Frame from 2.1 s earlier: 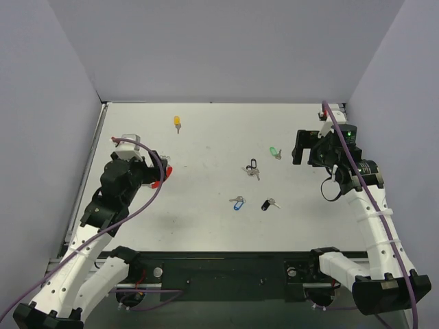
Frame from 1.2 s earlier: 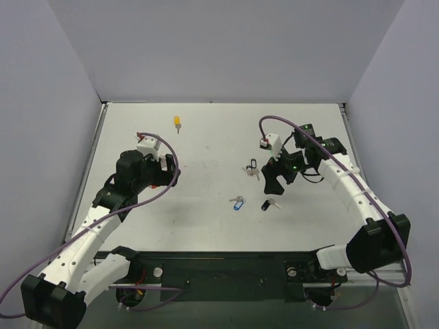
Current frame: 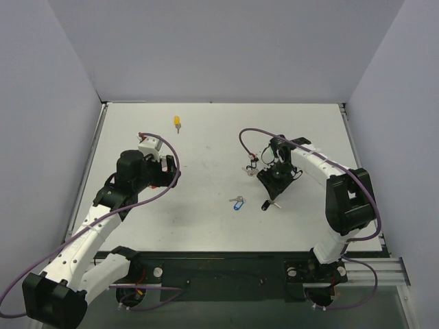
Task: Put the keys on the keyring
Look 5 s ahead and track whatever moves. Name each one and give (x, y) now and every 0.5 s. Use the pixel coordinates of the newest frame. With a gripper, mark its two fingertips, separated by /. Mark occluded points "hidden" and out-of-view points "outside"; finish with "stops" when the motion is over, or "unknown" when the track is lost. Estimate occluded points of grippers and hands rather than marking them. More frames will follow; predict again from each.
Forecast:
key with solid black tag: (270, 204) (270, 204) (270, 204) (270, 204) (270, 204) (270, 204) (270, 204) (270, 205) (267, 208) (260, 216) (257, 220)
robot's left gripper: (159, 168)/(179, 172) (158, 168)/(179, 172) (159, 168)/(179, 172) (159, 168)/(178, 172) (159, 168)/(178, 172) (160, 168)/(179, 172) (162, 169)/(180, 173) (163, 169)/(181, 173) (183, 174)/(195, 182) (233, 209)/(236, 220) (246, 217)/(248, 223)
robot's right gripper: (273, 199)/(279, 193) (272, 198)/(278, 193) (269, 198)/(274, 194) (268, 200)/(271, 198) (269, 201)/(271, 199) (269, 200)/(270, 199) (268, 199)/(270, 197) (268, 200)/(270, 199) (264, 201)/(265, 199) (258, 211)/(257, 209) (260, 218)/(258, 216)

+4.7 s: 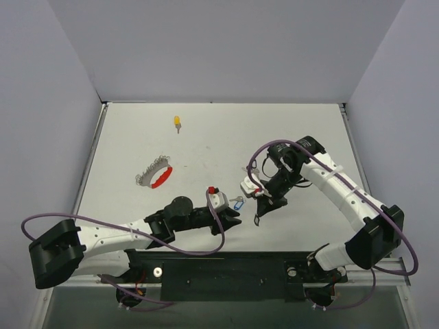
robot's left gripper: (239, 214)/(242, 221) (249, 219)/(250, 223) (251, 217)/(252, 220) (254, 216)/(255, 220) (255, 216)/(256, 220) (255, 216)/(256, 220) (255, 215)/(256, 218) (255, 215)/(256, 218) (256, 216)/(257, 219) stops

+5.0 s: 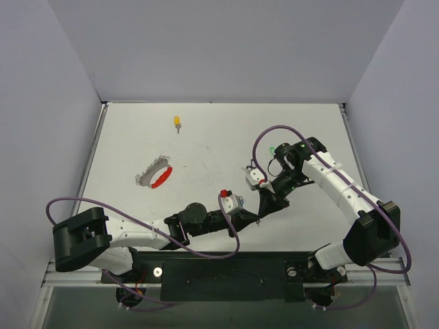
key with solid black tag: (259, 220) (258, 220) (254, 218) (252, 217) (252, 219) (248, 222) stops
robot's left gripper: (258, 217)/(258, 217) (258, 217)/(258, 217) (254, 214)/(254, 214) (252, 215)/(252, 215) (251, 216)/(251, 216) (247, 220)/(247, 220) (248, 221)/(248, 221) (248, 219)/(248, 219) stops
robot's right gripper: (260, 217)/(258, 215) (259, 217)/(258, 215) (260, 218)/(256, 212) (260, 219)/(256, 212) (259, 221)/(255, 215) (259, 223)/(253, 215) (256, 224)/(251, 218) (254, 224)/(251, 220) (253, 223)/(251, 220) (251, 221)/(249, 217) (250, 217)/(249, 215)

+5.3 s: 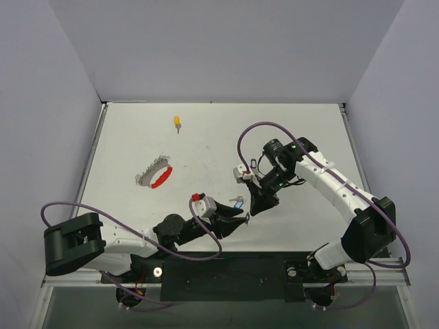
robot's left gripper: (243, 210)/(247, 218) (231, 198)/(239, 208) (243, 209)/(248, 217) (250, 207)/(252, 213) (253, 210)/(254, 212) stops

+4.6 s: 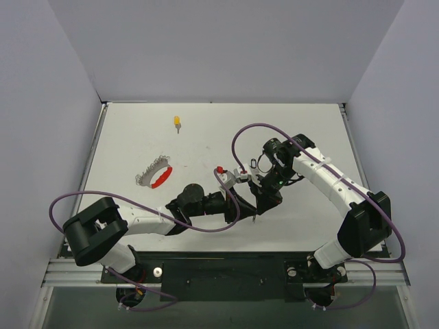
key with solid black tag: (254, 217) (254, 217) (254, 217) (255, 217) (247, 216) (243, 217) stops
robot's left gripper: (256, 210)/(257, 212) (255, 209)/(257, 213) (255, 211)/(256, 214) (255, 212)/(255, 213) (250, 214)/(250, 214) (241, 209)/(241, 209) (242, 211)/(242, 211) (243, 220)/(243, 220) (243, 220)/(243, 220) (242, 218)/(242, 218) (243, 215)/(243, 215)
robot's right gripper: (258, 214)/(257, 213) (258, 214)/(257, 213) (258, 214)/(257, 213) (258, 214)/(257, 213) (256, 215)/(254, 211) (254, 210)/(251, 201) (251, 212)/(248, 204) (252, 213)/(249, 204) (257, 224)/(248, 213) (254, 225)/(248, 217) (254, 225)/(249, 218)

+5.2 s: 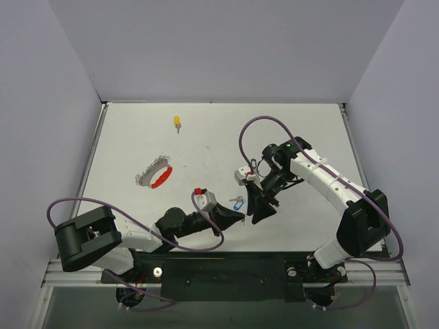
key with solid black tag: (244, 219) (235, 207) (227, 195) (228, 195) (230, 200) (230, 200) (230, 201) (233, 204) (238, 212) (239, 222) (238, 226)
robot's left gripper: (244, 215)/(244, 215) (233, 196)/(233, 196) (223, 188)/(223, 188) (227, 192)/(227, 192) (229, 196)/(229, 196) (229, 196)/(229, 196) (229, 196)/(229, 196) (208, 183)/(215, 194) (210, 193)/(219, 203) (213, 196)/(220, 211) (211, 199)/(218, 214)
robot's right gripper: (252, 222)/(248, 215) (248, 191)/(248, 184) (232, 195)/(231, 184) (234, 195)/(232, 187) (231, 196)/(230, 191) (230, 196)/(229, 193) (230, 197)/(229, 195) (233, 200)/(233, 198) (240, 208)/(239, 206) (240, 220)/(238, 218) (240, 222)/(238, 221)

